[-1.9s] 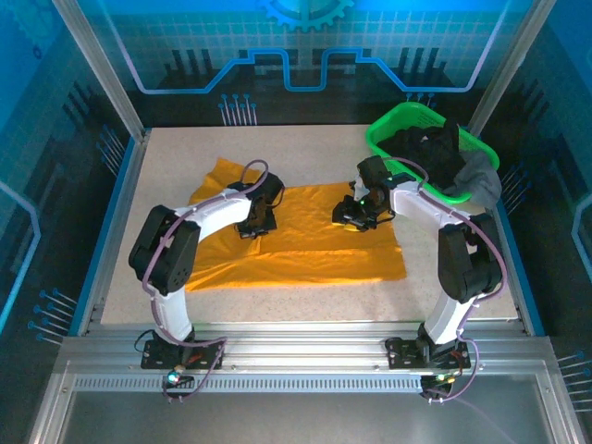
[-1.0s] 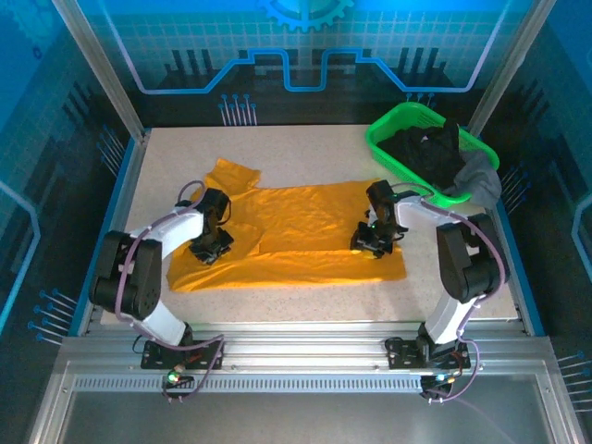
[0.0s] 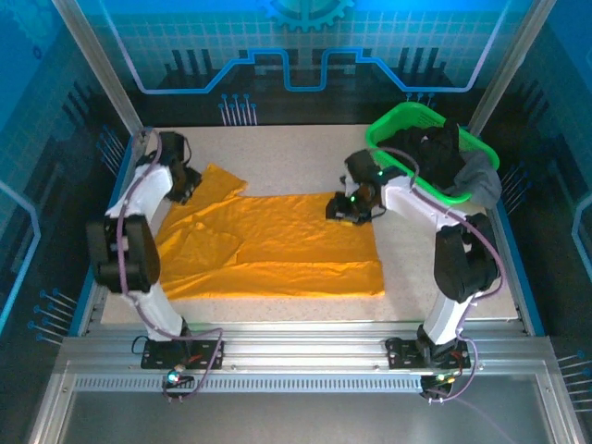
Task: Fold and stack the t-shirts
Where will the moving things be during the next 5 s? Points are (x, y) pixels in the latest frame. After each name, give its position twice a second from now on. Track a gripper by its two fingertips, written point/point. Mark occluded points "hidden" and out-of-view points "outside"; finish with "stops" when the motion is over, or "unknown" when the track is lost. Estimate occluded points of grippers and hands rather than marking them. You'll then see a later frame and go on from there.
orange t-shirt: (262, 243) (262, 243) (262, 243) (262, 243) (262, 243) (262, 243) (262, 243) (263, 247) (265, 253) (266, 257) (266, 261)
robot's left gripper: (186, 197)/(193, 188) (196, 161)/(204, 152) (205, 167)/(215, 159) (209, 172)/(211, 171) (219, 165)/(219, 164) (219, 172)/(220, 172) (219, 170)/(220, 170) (210, 177)/(210, 177) (192, 208)/(192, 208) (178, 255)/(178, 255) (174, 270)/(174, 270)
robot's right gripper: (329, 220)/(341, 222) (332, 192)/(343, 196) (336, 194)/(347, 199) (342, 194)/(353, 199) (365, 188)/(375, 194) (359, 187)/(367, 190) (364, 189)/(365, 189) (366, 180)/(366, 181) (370, 195)/(371, 195) (372, 229)/(373, 229) (376, 244)/(377, 244)

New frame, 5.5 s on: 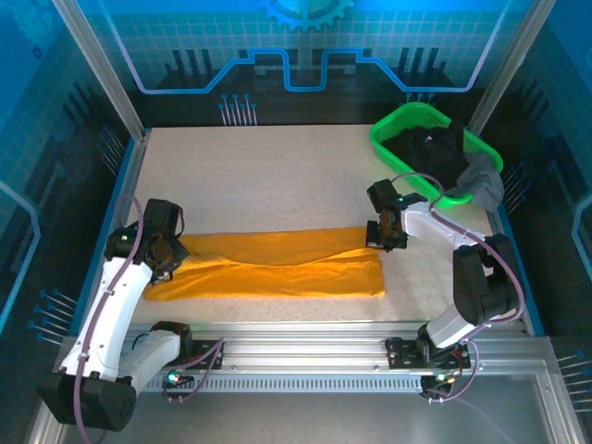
orange t-shirt: (265, 265) (265, 265) (265, 265) (288, 257) (299, 252) (310, 247) (303, 240) (296, 235) stops
robot's left gripper: (168, 263)/(168, 263) (179, 276)/(179, 276) (187, 272)/(187, 271) (215, 263)/(216, 263) (240, 256)/(241, 255) (202, 239)/(212, 230) (207, 232)/(212, 227) (196, 217)/(205, 208) (229, 236)/(243, 228) (236, 269)/(252, 262) (233, 251)/(249, 241)
robot's right gripper: (379, 246)/(379, 246) (377, 251)/(387, 253) (350, 252)/(357, 253) (367, 239)/(373, 241) (386, 227)/(396, 231) (366, 223)/(379, 226) (344, 227)/(356, 229) (331, 213)/(345, 215) (317, 204)/(333, 208) stops

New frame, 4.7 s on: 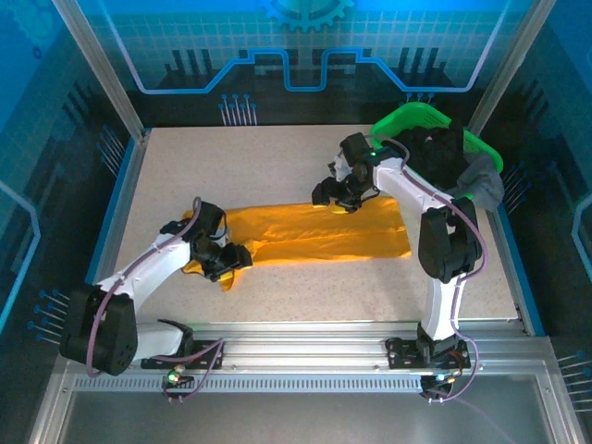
robot's left gripper: (232, 274)/(248, 267) (236, 248)/(252, 239) (250, 249)/(265, 243) (266, 264)/(279, 259) (236, 256)/(244, 251) (202, 268)/(212, 257) (205, 257)/(212, 249) (209, 254)/(212, 251) (208, 247)/(208, 247) (207, 224)/(207, 224) (205, 221)/(206, 220)
robot's right gripper: (314, 206)/(331, 211) (314, 204)/(331, 208) (314, 204)/(330, 209) (314, 205)/(330, 210) (315, 209)/(331, 214) (311, 213)/(326, 217) (310, 213)/(325, 218) (310, 214)/(325, 219) (310, 213)/(324, 217) (310, 214)/(324, 218) (314, 219)/(328, 224)

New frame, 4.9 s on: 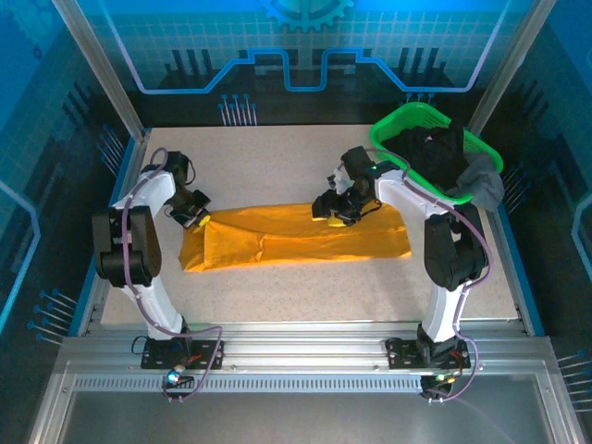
orange t-shirt: (294, 234) (294, 234) (294, 234) (296, 232) (304, 220) (306, 217) (306, 217) (306, 217) (306, 217) (306, 221) (304, 216)
robot's left gripper: (205, 222)/(205, 222) (205, 223)/(206, 223) (183, 214)/(190, 210) (230, 234)/(233, 231) (256, 183)/(260, 178) (305, 151)/(308, 143) (282, 148)/(289, 138) (261, 287)/(272, 279) (273, 304)/(285, 296) (277, 304)/(278, 304) (275, 285)/(275, 284)
robot's right gripper: (313, 219)/(328, 223) (315, 222)/(330, 226) (334, 217)/(348, 222) (366, 219)/(373, 220) (366, 254)/(374, 255) (307, 272)/(316, 273) (340, 268)/(354, 274) (340, 295)/(352, 299) (342, 297)/(343, 297) (345, 300)/(346, 300) (342, 285)/(343, 285)

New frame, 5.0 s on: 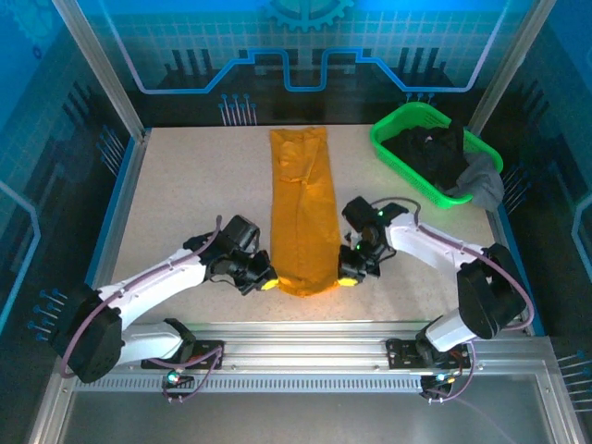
orange t-shirt: (304, 216) (304, 198) (303, 190) (303, 190) (303, 190) (302, 193) (299, 198) (295, 226) (292, 209) stops
robot's left gripper: (275, 282)/(276, 282) (276, 215)/(277, 215) (278, 203)/(280, 201) (263, 224)/(271, 212) (273, 252)/(277, 242) (280, 231)/(281, 231) (276, 251)/(276, 251) (271, 277)/(271, 277) (259, 201)/(260, 201) (253, 191)/(258, 176) (297, 243)/(301, 223)
robot's right gripper: (342, 282)/(342, 282) (334, 216)/(335, 216) (331, 200)/(334, 202) (340, 199)/(354, 208) (334, 237)/(346, 248) (334, 234)/(335, 235) (338, 248)/(338, 248) (340, 270)/(341, 270) (313, 183)/(314, 183) (321, 170)/(333, 180) (338, 206)/(351, 217)

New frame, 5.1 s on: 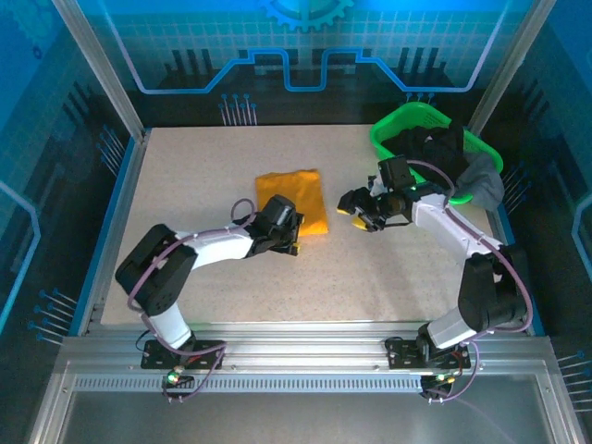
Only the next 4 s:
orange t-shirt: (291, 205) (282, 192) (202, 160) (191, 154) stops
robot's left gripper: (298, 243)/(302, 223) (292, 216)/(292, 216) (212, 180)/(212, 179) (194, 176)/(195, 170) (187, 162)/(198, 134) (158, 225)/(189, 206) (173, 236)/(203, 225) (177, 221)/(207, 214) (186, 205)/(216, 201)
robot's right gripper: (339, 210)/(352, 221) (345, 205)/(356, 216) (344, 207)/(356, 218) (343, 206)/(355, 217) (344, 159)/(363, 177) (395, 193)/(429, 202) (398, 224)/(431, 225) (389, 209)/(421, 208) (387, 208)/(419, 206)

